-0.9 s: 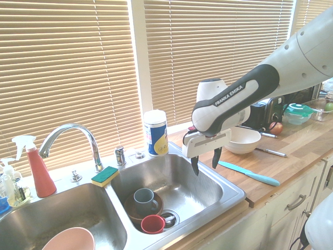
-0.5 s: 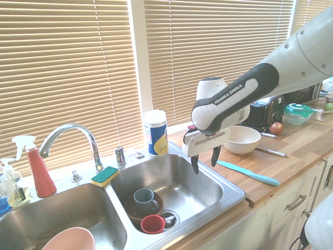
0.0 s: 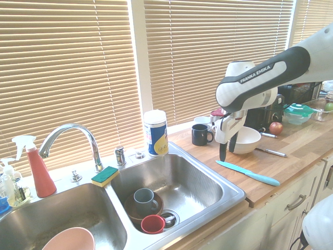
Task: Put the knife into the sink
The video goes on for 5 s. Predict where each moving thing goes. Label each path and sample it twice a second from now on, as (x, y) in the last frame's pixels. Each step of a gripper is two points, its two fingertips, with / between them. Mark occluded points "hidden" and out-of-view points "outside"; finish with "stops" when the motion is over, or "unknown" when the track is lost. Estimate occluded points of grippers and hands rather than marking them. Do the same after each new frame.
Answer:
light blue knife: (248, 173) (248, 173) (248, 173) (248, 173) (248, 173) (248, 173) (247, 173) (243, 160) (229, 145) (196, 151) (178, 182)
robot gripper: (222, 161)/(231, 152) (247, 170)/(256, 160) (251, 177)/(259, 168) (250, 182)/(258, 172) (249, 181)/(256, 174) (250, 179)/(254, 175) (249, 178)/(254, 174) (244, 165)/(249, 161) (230, 149)/(234, 144) (198, 156)/(204, 151) (185, 184)/(191, 181)

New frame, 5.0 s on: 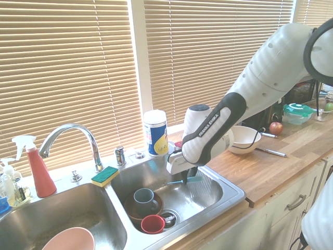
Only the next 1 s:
light blue knife: (178, 182) (177, 192) (175, 203)
robot gripper: (185, 184)/(191, 181) (179, 200)/(188, 195) (173, 215)/(185, 209)

